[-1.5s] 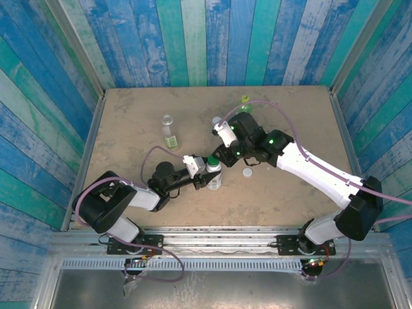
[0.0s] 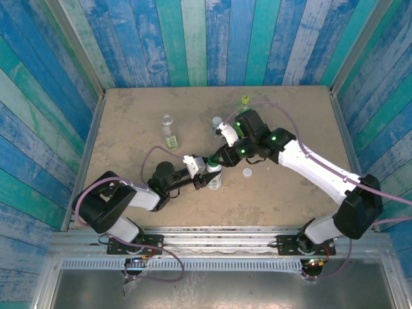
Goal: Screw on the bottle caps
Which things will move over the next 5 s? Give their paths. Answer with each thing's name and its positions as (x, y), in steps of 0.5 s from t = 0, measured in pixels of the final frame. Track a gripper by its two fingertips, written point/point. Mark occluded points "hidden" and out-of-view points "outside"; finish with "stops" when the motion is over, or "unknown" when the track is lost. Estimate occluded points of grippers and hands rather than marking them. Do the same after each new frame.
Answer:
white bottle: (214, 176) (214, 176) (214, 176) (214, 177) (216, 178) (217, 182) (218, 184) (219, 181) (218, 176) stops
green cap: (213, 160) (213, 160) (213, 160) (215, 162) (217, 164) (219, 167) (220, 170) (219, 166) (218, 161) stops
robot's left gripper: (214, 159)/(219, 171) (214, 159)/(219, 171) (214, 159)/(220, 171) (214, 160)/(220, 171) (218, 164)/(222, 176) (222, 170)/(224, 183) (222, 170)/(224, 184) (220, 167)/(224, 180) (219, 160)/(225, 171) stops
robot's right gripper: (212, 160)/(217, 155) (213, 160)/(217, 156) (211, 157)/(214, 154) (220, 173)/(223, 170) (227, 173)/(234, 158) (222, 178)/(222, 162) (219, 176)/(218, 166) (216, 173)/(218, 164) (214, 165)/(222, 157) (216, 165)/(227, 149) (215, 167)/(220, 159)

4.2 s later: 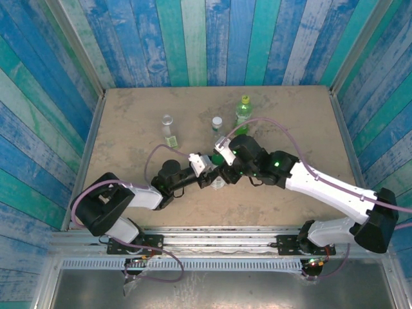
white bottle: (218, 174) (218, 176) (218, 173) (217, 172) (215, 174) (213, 177) (210, 176) (209, 177) (209, 179) (208, 177) (208, 175)
green cap: (218, 160) (218, 162) (221, 159) (223, 158) (222, 159) (219, 163) (219, 167) (219, 172) (219, 174) (218, 172) (218, 169)
robot's left gripper: (217, 158)/(224, 170) (219, 161)/(224, 174) (217, 160)/(225, 177) (217, 161)/(224, 175) (217, 161)/(224, 177) (219, 165)/(224, 179) (218, 166)/(223, 180) (217, 170)/(220, 184) (217, 171)/(220, 185) (216, 169)/(220, 183) (216, 166)/(220, 179)
robot's right gripper: (215, 170)/(226, 158) (214, 167)/(224, 151) (216, 165)/(221, 158) (219, 162)/(224, 155) (218, 164)/(223, 156) (215, 170)/(219, 160) (224, 182)/(227, 162) (222, 181)/(220, 164) (219, 180)/(217, 168) (218, 177)/(218, 167) (216, 172)/(225, 163)

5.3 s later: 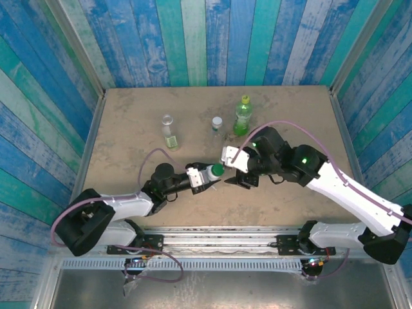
white bottle: (207, 175) (207, 177) (207, 178) (207, 177) (207, 175) (208, 176) (210, 176) (223, 154) (231, 143) (238, 136) (239, 136)
green cap: (218, 169) (217, 172) (217, 173) (217, 172) (215, 168) (214, 166) (215, 167) (225, 141) (233, 128) (240, 120) (241, 120)
robot's left gripper: (216, 166)/(220, 180) (216, 167)/(220, 181) (216, 168)/(220, 182) (216, 168)/(219, 182) (215, 167)/(219, 181) (216, 166)/(220, 179) (214, 160)/(221, 183) (190, 152)/(206, 169) (179, 153)/(197, 166) (170, 151)/(190, 160) (156, 141)/(178, 144)
robot's right gripper: (225, 180)/(228, 161) (220, 181)/(217, 166) (218, 179)/(216, 168) (216, 177)/(218, 167) (215, 181)/(221, 164) (212, 179)/(217, 160) (210, 173)/(213, 162) (222, 143)/(229, 136) (231, 125)/(239, 120) (231, 124)/(244, 117) (232, 122)/(252, 110)

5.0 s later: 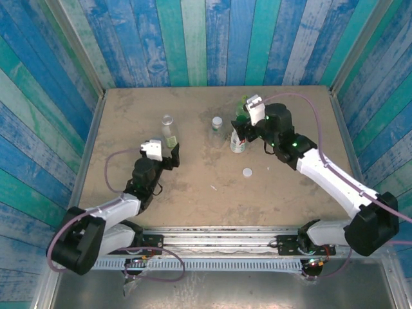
clear bottle with pale green label: (170, 133) (170, 133) (170, 133) (172, 138) (189, 155) (207, 170) (213, 173) (214, 172) (215, 171) (216, 173) (217, 175)
robot's left gripper: (157, 142)/(178, 144) (157, 129)/(178, 128) (161, 129)/(178, 127) (164, 130)/(179, 129) (188, 144)/(201, 152) (214, 160)/(220, 173) (216, 160)/(222, 178) (210, 158)/(219, 174) (213, 159)/(220, 172) (217, 165)/(221, 178) (217, 167)/(221, 180)
robot's right gripper: (232, 122)/(252, 110) (233, 127)/(252, 113) (232, 128)/(251, 114) (233, 130)/(251, 116) (238, 138)/(257, 125) (243, 148)/(265, 136) (246, 150)/(267, 138) (244, 151)/(266, 139) (243, 152)/(264, 141) (244, 158)/(263, 150) (238, 171)/(252, 165)

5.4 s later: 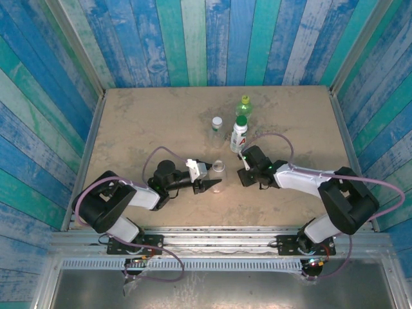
white cap: hidden hidden hidden (233, 153) (222, 160) (219, 162) stops
robot's right gripper: (240, 176)/(252, 171) (242, 175)/(252, 171) (244, 174)/(252, 170) (234, 158)/(242, 154) (220, 163)/(228, 157) (216, 166)/(223, 159) (216, 168)/(223, 161) (214, 171)/(224, 160) (219, 162)/(228, 155) (218, 162)/(224, 158) (222, 166)/(226, 164)

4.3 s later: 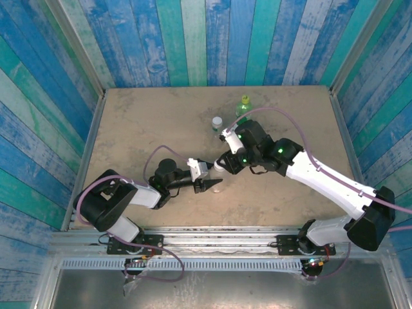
white cap: (220, 164) (220, 164) (220, 164) (220, 165) (221, 166) (225, 169) (227, 174) (227, 173) (226, 169) (226, 167) (224, 171)
robot's left gripper: (218, 167)/(222, 180) (218, 167)/(222, 180) (219, 167)/(222, 180) (219, 167)/(222, 180) (219, 167)/(222, 180) (223, 170)/(225, 183) (224, 172)/(226, 185) (223, 171)/(226, 188) (223, 172)/(226, 187) (221, 168)/(225, 182) (219, 171)/(222, 184)
robot's right gripper: (218, 163)/(225, 158) (222, 162)/(226, 160) (223, 173)/(227, 170) (221, 161)/(226, 157) (223, 173)/(226, 171) (231, 184)/(236, 163) (227, 181)/(226, 167) (227, 179)/(226, 169) (227, 178)/(228, 169) (223, 171)/(231, 164) (227, 180)/(228, 160)

